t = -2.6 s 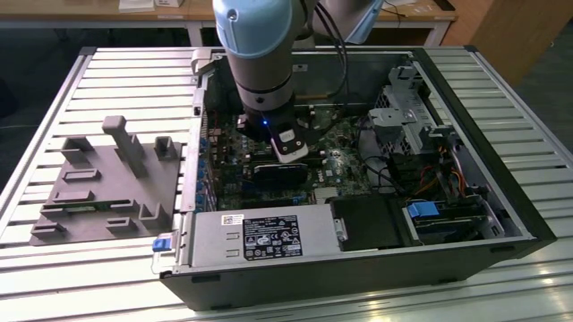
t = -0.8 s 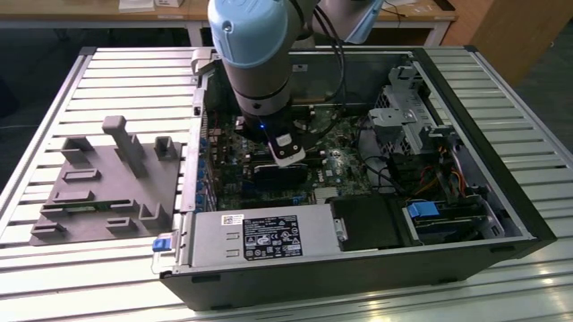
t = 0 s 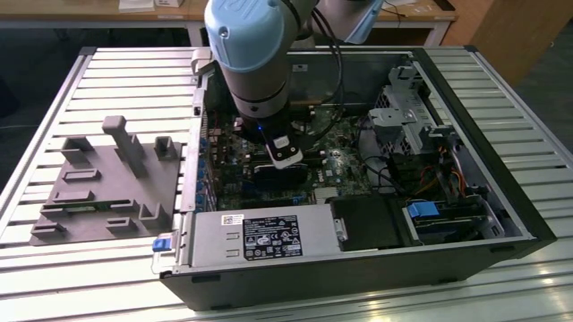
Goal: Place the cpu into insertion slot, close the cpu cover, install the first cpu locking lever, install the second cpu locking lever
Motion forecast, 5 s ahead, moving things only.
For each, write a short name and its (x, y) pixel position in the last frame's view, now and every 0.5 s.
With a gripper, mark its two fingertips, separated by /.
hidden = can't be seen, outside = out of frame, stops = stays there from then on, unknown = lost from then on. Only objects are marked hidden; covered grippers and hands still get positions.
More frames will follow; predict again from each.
gripper: (275, 149)/(275, 149) (274, 149)/(274, 149) (274, 148)/(274, 148) (274, 149)/(274, 149) (273, 149)/(273, 149) (269, 145)/(269, 145) (269, 137)/(269, 137) stops

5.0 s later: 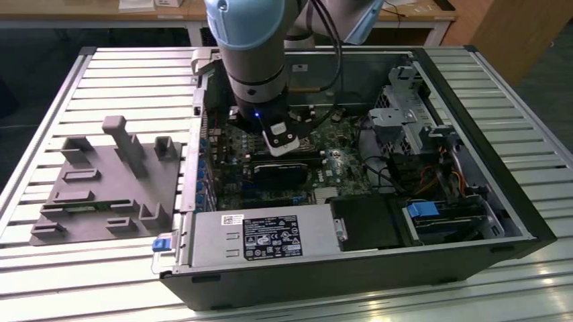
gripper: (271, 140)/(270, 140) (271, 140)/(271, 140) (271, 141)/(271, 141) (272, 142)/(272, 142) (273, 142)/(273, 142) (276, 142)/(276, 142) (281, 142)/(281, 142) (283, 142)/(283, 142) (285, 142)/(285, 142) stops

